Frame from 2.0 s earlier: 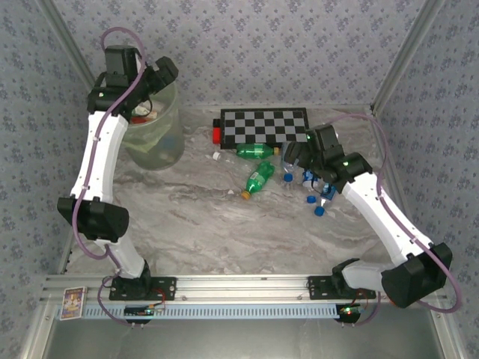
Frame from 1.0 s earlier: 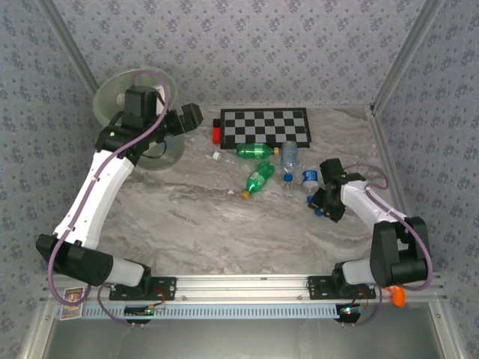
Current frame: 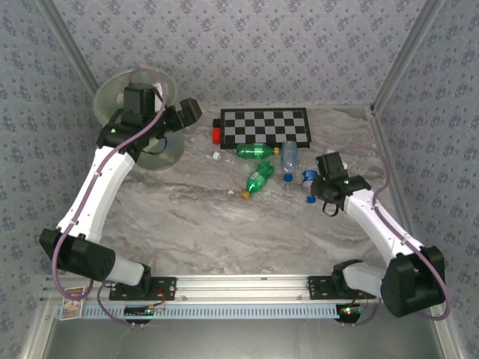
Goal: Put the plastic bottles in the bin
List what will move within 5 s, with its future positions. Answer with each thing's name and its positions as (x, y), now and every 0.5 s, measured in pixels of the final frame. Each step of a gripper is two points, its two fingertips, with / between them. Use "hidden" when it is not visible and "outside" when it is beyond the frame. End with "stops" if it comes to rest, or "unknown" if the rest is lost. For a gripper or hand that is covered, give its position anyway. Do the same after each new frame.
clear bottle with blue and white label: (332, 171) (272, 115) (244, 114) (237, 121) (237, 117) (186, 100) (139, 86) (140, 99) (140, 111) (139, 118) (139, 118)
robot's left gripper: (171, 121)/(195, 109) (194, 109)/(207, 97) (220, 102)/(230, 92) (230, 103)/(237, 96) (231, 98)/(237, 92) (189, 84)/(195, 76) (111, 71)/(120, 62) (110, 78)/(123, 73) (125, 99)/(144, 93) (119, 99)/(146, 88) (162, 93)/(188, 85)
robot's right gripper: (319, 189)/(326, 191) (271, 136)/(279, 135) (246, 142)/(253, 139) (240, 143)/(248, 140) (233, 145)/(259, 133) (244, 140)/(272, 130) (245, 134)/(272, 125) (239, 138)/(266, 129) (239, 138)/(266, 129) (244, 137)/(273, 130) (274, 152)/(301, 154)

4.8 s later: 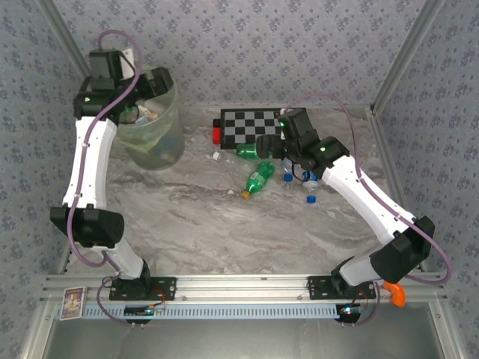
green bottle with orange cap: (258, 179) (258, 179) (258, 179) hidden hidden hidden hidden (263, 128) (260, 127) (255, 126) (250, 125)
robot's left gripper: (140, 88)/(166, 79) (186, 113)/(212, 107) (178, 124)/(205, 118) (173, 129)/(200, 122) (173, 129)/(200, 122) (173, 129)/(200, 122) (180, 120)/(202, 111) (202, 110)/(216, 97) (213, 106)/(221, 93) (234, 117)/(243, 106) (244, 118)/(253, 109)
robot's right gripper: (263, 144)/(292, 143) (273, 170)/(298, 175) (250, 188)/(273, 192) (253, 188)/(272, 193) (259, 188)/(273, 191) (263, 191)/(271, 192) (265, 179)/(273, 179) (265, 158)/(274, 158) (259, 154)/(267, 153) (251, 152)/(259, 151) (250, 151)/(258, 149)

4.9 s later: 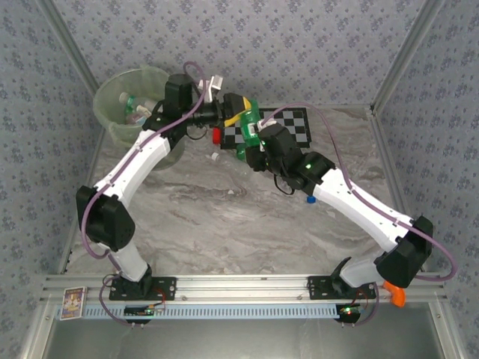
green bottle with orange cap: (251, 126) (249, 125) (249, 124) (213, 103) (144, 88) (127, 88) (138, 89) (149, 90) stops
robot's left gripper: (241, 115)/(250, 106) (250, 122)/(259, 115) (251, 121)/(257, 115) (210, 99)/(217, 92) (133, 84)/(140, 73) (115, 86)/(118, 72) (125, 89)/(129, 61) (121, 89)/(130, 61) (131, 110)/(148, 87) (112, 116)/(131, 94) (112, 119)/(131, 96)
robot's right gripper: (251, 151)/(259, 150) (249, 150)/(257, 148) (242, 150)/(265, 146) (248, 144)/(277, 140) (252, 139)/(281, 135) (255, 134)/(283, 131) (255, 133)/(284, 131) (251, 138)/(278, 135) (233, 158)/(254, 153) (228, 170)/(245, 162) (227, 178)/(238, 172)

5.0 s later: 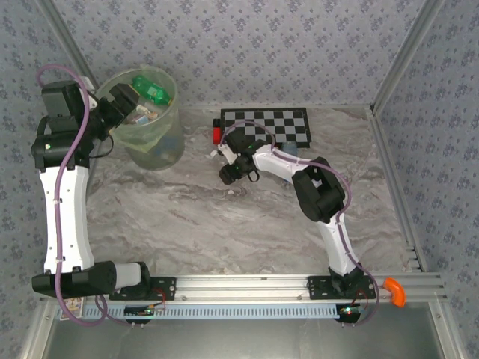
clear bottle with white cap: (233, 164) (233, 149) (229, 125) (229, 123) (228, 120) (216, 114) (194, 105) (139, 91) (122, 100) stops
robot's left gripper: (112, 119)/(131, 96) (126, 118)/(140, 99) (179, 105)/(189, 93) (213, 97)/(222, 91) (218, 103)/(227, 98) (220, 102)/(225, 99) (175, 81)/(180, 77) (102, 64)/(111, 60) (93, 73)/(101, 70) (95, 86)/(102, 82) (93, 88)/(100, 83)
robot's right gripper: (227, 178)/(238, 172) (229, 163)/(240, 156) (230, 140)/(243, 133) (231, 140)/(243, 133) (232, 141)/(245, 134) (228, 142)/(247, 131) (236, 141)/(264, 128) (239, 137)/(267, 126) (239, 138)/(267, 126) stops

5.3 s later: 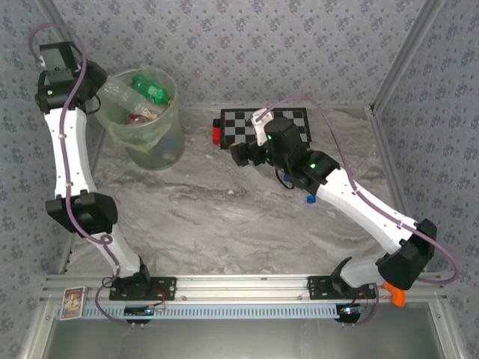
clear bottle with white cap: (126, 96) (138, 92) (146, 114) stops
pale blue bottle with blue cap: (289, 159) (289, 159) (289, 159) (289, 159) (289, 159) (289, 159) (289, 155) (289, 147) (261, 124) (242, 122) (220, 116)
robot's left gripper: (92, 80)/(97, 74) (109, 89)/(110, 82) (98, 99)/(105, 70) (125, 87)/(141, 63) (170, 97)/(193, 82) (164, 108)/(188, 94) (156, 109)/(179, 94) (160, 106)/(180, 90) (179, 99)/(194, 84) (211, 103)/(224, 92) (224, 104)/(233, 96)
robot's right gripper: (236, 145)/(264, 132) (237, 146)/(265, 133) (238, 145)/(267, 133) (278, 140)/(305, 142) (286, 166)/(303, 169) (283, 175)/(297, 178) (284, 175)/(292, 177) (285, 169)/(292, 170) (263, 147)/(271, 146) (240, 140)/(248, 137) (235, 142)/(243, 139)

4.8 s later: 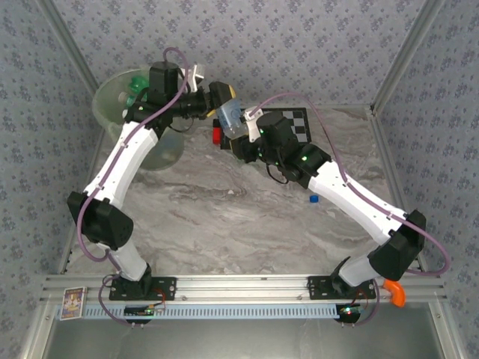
pale blue bottle with blue cap: (231, 120) (202, 109) (173, 98) (129, 91) (131, 100) (142, 99) (144, 100) (144, 100) hidden hidden hidden
robot's left gripper: (221, 105)/(233, 95) (224, 103)/(232, 96) (180, 93)/(188, 84) (108, 86)/(112, 72) (111, 102)/(113, 86) (114, 101)/(118, 73) (98, 92)/(108, 64) (136, 86)/(152, 63) (183, 98)/(204, 82) (201, 103)/(222, 90) (200, 103)/(222, 90)
robot's right gripper: (235, 141)/(242, 138) (226, 144)/(252, 134) (235, 138)/(262, 129) (236, 139)/(263, 130) (237, 138)/(265, 129) (238, 138)/(266, 130) (239, 138)/(266, 130) (262, 140)/(291, 139) (303, 179)/(324, 184) (311, 195)/(325, 201) (309, 197)/(318, 200)

